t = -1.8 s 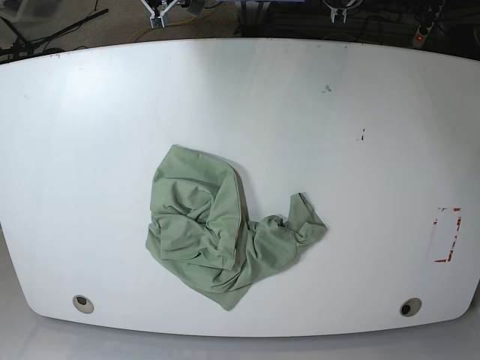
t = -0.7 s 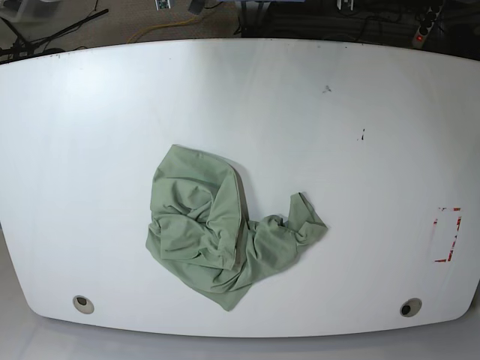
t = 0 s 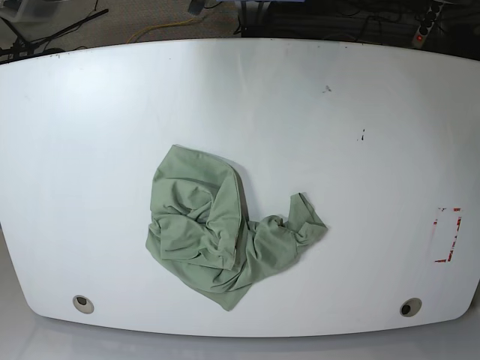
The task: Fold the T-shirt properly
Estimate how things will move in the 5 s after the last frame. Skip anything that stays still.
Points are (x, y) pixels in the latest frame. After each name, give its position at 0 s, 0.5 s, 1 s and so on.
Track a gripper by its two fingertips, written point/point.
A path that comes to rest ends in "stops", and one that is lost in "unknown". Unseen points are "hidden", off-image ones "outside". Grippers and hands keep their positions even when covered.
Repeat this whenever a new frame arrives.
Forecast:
green T-shirt: (221, 232) (221, 232) (221, 232) (221, 232) (221, 232) (221, 232) (221, 232) (221, 232) (251, 196) (303, 144) (305, 140)
robot's left gripper: outside outside (417, 25)/(389, 23) (412, 66)/(384, 67) (417, 106)/(381, 108) (416, 108)/(380, 108) (420, 97)/(384, 97) (420, 98)/(384, 98) (428, 98)/(392, 99) (448, 96)/(413, 100) (426, 98)/(391, 99)
robot's right gripper: outside outside (158, 24)/(141, 27) (164, 80)/(142, 84) (170, 133)/(140, 139) (209, 178)/(180, 189) (237, 178)/(212, 191) (229, 180)/(228, 181) (302, 144)/(301, 145) (359, 126)/(342, 157) (282, 217)/(254, 237)

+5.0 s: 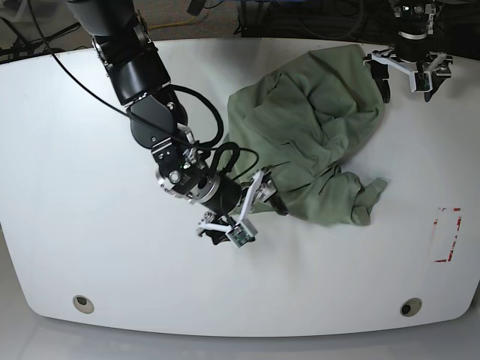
green T-shirt: (305, 140) (305, 140) (305, 140) (305, 140) (305, 140) (306, 141) (311, 142) (296, 170) (295, 227) (299, 288) (298, 257)
robot's left gripper: (426, 98)/(391, 99) (419, 93)/(383, 95) (417, 90)/(381, 92) (418, 105)/(382, 107) (390, 154)/(351, 149) (370, 140)/(335, 123) (354, 129)/(351, 128) (354, 152)/(352, 150) (372, 215)/(369, 213) (419, 299)/(416, 298) (411, 256)/(407, 255)
robot's right gripper: (282, 217)/(254, 237) (246, 209)/(221, 226) (240, 206)/(217, 220) (234, 207)/(233, 208) (237, 211)/(236, 212) (239, 209)/(238, 209) (240, 212)/(240, 212) (219, 245)/(218, 245) (181, 311)/(180, 311) outside (129, 337)/(128, 337)

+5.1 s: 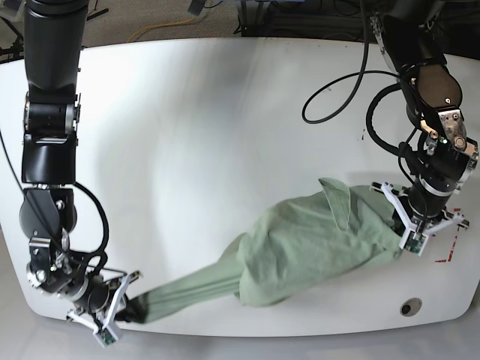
green T-shirt: (298, 247) (287, 187) (279, 166) (278, 153) stops
robot's left gripper: (405, 238)/(402, 237) (400, 168)/(397, 167) (401, 135)/(398, 134) (422, 121)/(411, 118) (434, 123)/(414, 117) (441, 142)/(413, 135) (464, 171)/(436, 167) outside/(462, 146) (478, 137)/(454, 132) (475, 129)/(450, 124) (465, 132)/(440, 126)
robot's right gripper: (131, 313)/(130, 313) (130, 215)/(130, 215) (137, 164)/(136, 165) (135, 145)/(134, 146) (135, 144)/(134, 145) (153, 159)/(124, 168) (209, 146)/(182, 168) (258, 108)/(238, 137) (290, 107)/(269, 132) (278, 130)/(254, 151) (282, 123)/(272, 133)

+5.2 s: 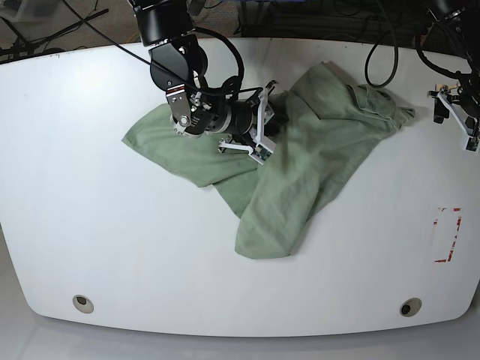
robot's left gripper: (465, 133)/(439, 126) (465, 132)/(439, 125) (463, 125)/(440, 118) (454, 126)/(432, 119) (450, 124)/(428, 118) stops
robot's right gripper: (282, 127)/(275, 134) (281, 182)/(281, 183) (278, 166)/(252, 186) (273, 132)/(252, 147) (288, 117)/(268, 132) (294, 124)/(294, 124) (294, 157)/(284, 165) (293, 136)/(267, 150) (296, 134)/(277, 143) (287, 143)/(287, 143) (317, 193)/(316, 193)

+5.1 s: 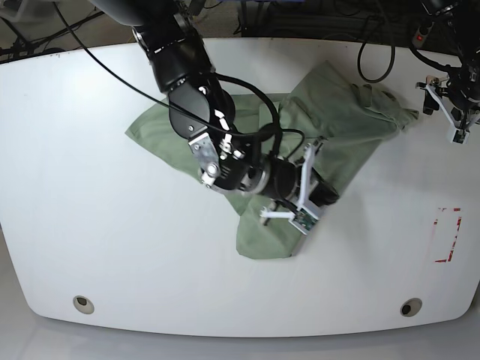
green T-shirt: (280, 150) (279, 149) (279, 148) (279, 148) (279, 148) (279, 148) (289, 157) (284, 164) (280, 170) (273, 176) (255, 193)
robot's right gripper: (337, 205)/(336, 206) (332, 190)/(309, 208) (281, 130)/(259, 139) (275, 123)/(254, 130) (298, 123)/(277, 131) (297, 137)/(296, 137) (339, 233)/(337, 233) (365, 257)/(364, 258) (360, 294)/(359, 296) (313, 298)/(312, 300) (256, 347)/(254, 349)

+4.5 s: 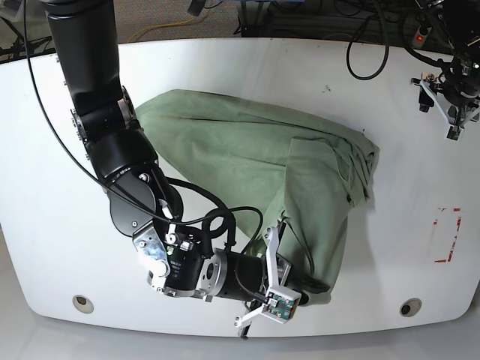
green T-shirt: (275, 175) (256, 192) (238, 209) (229, 224) (221, 240) (216, 248) (215, 249) (211, 249) (215, 247) (248, 250) (279, 273)
robot's left gripper: (447, 122)/(425, 115) (444, 122)/(422, 114) (419, 124)/(396, 115) (348, 160)/(318, 144) (313, 185)/(278, 176) (259, 193)/(227, 189) (244, 189)/(224, 188) (224, 184)/(223, 184) (244, 194)/(243, 194) (332, 222)/(331, 221) (433, 254)/(432, 254)
robot's right gripper: (316, 297)/(315, 299) (255, 345)/(254, 347) (219, 355)/(218, 356) outside outside outside outside outside outside outside outside

